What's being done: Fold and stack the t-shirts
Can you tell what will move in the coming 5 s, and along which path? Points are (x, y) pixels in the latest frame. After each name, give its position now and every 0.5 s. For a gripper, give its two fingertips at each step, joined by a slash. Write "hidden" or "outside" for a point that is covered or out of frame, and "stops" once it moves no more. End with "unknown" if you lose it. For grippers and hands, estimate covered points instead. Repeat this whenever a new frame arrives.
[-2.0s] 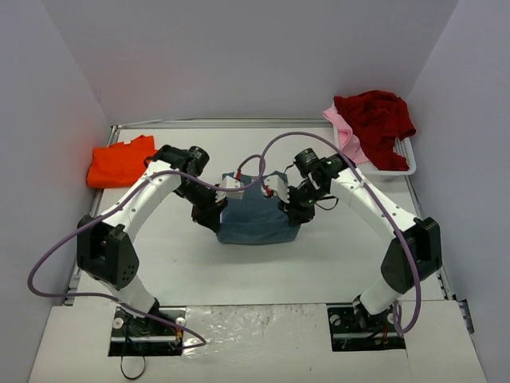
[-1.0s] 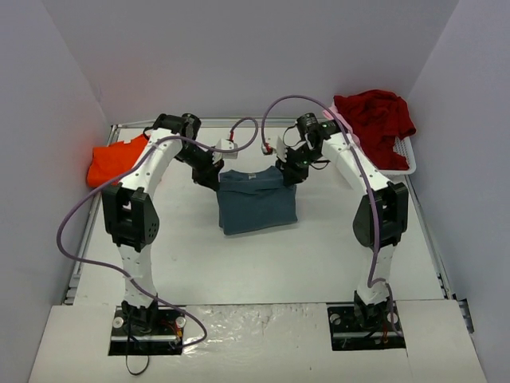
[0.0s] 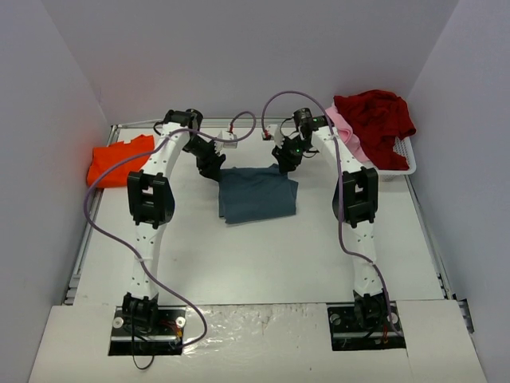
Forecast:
left gripper: (216, 180)/(222, 173) (210, 184)/(219, 156) (181, 189)/(188, 158) (173, 196)/(180, 165) (169, 195)/(175, 162) (165, 194)/(169, 161) (162, 194)/(164, 161) (162, 194)/(163, 161) (163, 194)/(163, 161) stops
right gripper: (286, 172)/(279, 167) (292, 169)/(275, 151) (268, 192)/(285, 158) (271, 194)/(286, 167) (271, 195)/(277, 174) (264, 188)/(278, 156) (246, 227)/(222, 215) (238, 231)/(211, 221) (232, 232)/(207, 221) stops

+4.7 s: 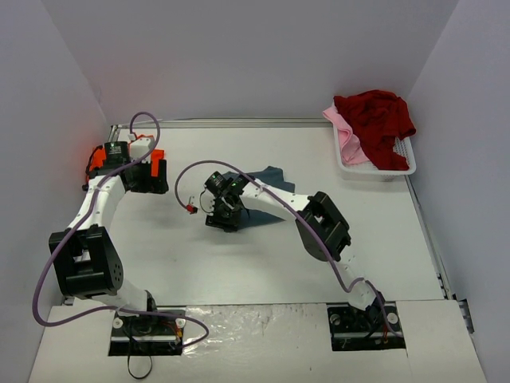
left gripper: (165, 193)/(164, 160) (167, 192)/(165, 160) (175, 188)/(169, 156) (198, 184)/(191, 157) (219, 183)/(215, 157) (219, 184)/(213, 161) (219, 184)/(211, 160) (221, 182)/(214, 158) (224, 182)/(217, 160) (225, 185)/(220, 169) (225, 189)/(223, 179)
right gripper: (232, 231)/(208, 223) (233, 227)/(209, 223) (226, 222)/(212, 220) (222, 218)/(210, 215) (222, 219)/(210, 215) (220, 213)/(207, 209) (218, 212)/(205, 209) (218, 212)/(205, 209) (222, 212)/(208, 210) (231, 220)/(211, 217) (241, 228)/(213, 227)

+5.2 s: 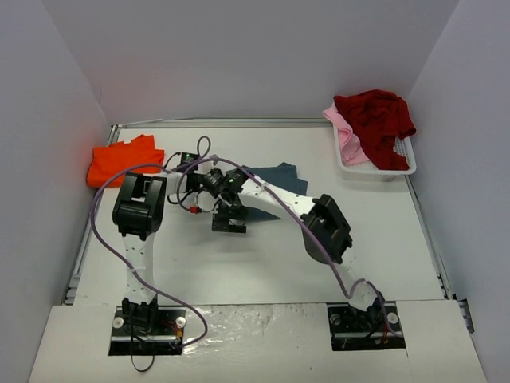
blue t-shirt: (262, 191) (253, 192) (233, 188) (203, 181) (190, 174) (178, 167) (165, 159) (163, 153) (165, 148) (166, 145) (166, 144)
left gripper: (226, 191)/(224, 183) (222, 196)/(223, 192) (203, 188)/(206, 185) (176, 172)/(179, 170) (164, 165)/(167, 163) (154, 156)/(158, 154) (145, 145)/(149, 143) (145, 138)/(149, 137) (148, 133)/(152, 132) (149, 131)/(153, 129) (149, 129)/(153, 128)
right gripper: (245, 231)/(214, 230) (308, 207)/(280, 192) (319, 216)/(298, 195) (316, 223)/(297, 199) (317, 223)/(298, 200) (318, 225)/(299, 201) (319, 226)/(299, 203) (319, 227)/(299, 205) stops

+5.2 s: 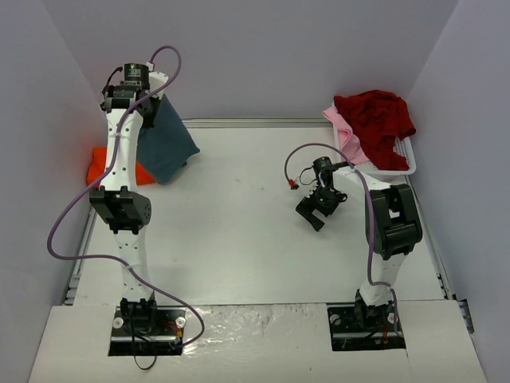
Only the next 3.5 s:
blue t-shirt: (166, 143) (164, 142) (161, 144) (148, 149) (138, 152) (134, 162) stops
left gripper: (149, 128)/(153, 127) (148, 128)/(152, 126) (144, 129)/(148, 128) (130, 136)/(134, 134) (116, 139)/(120, 137) (107, 146)/(118, 138) (102, 139)/(121, 138) (124, 184)/(146, 184)
right gripper: (320, 229)/(298, 207) (320, 229)/(298, 207) (320, 229)/(298, 207) (320, 229)/(298, 207) (320, 229)/(298, 207) (320, 228)/(299, 206) (322, 227)/(300, 205) (324, 198)/(304, 172)

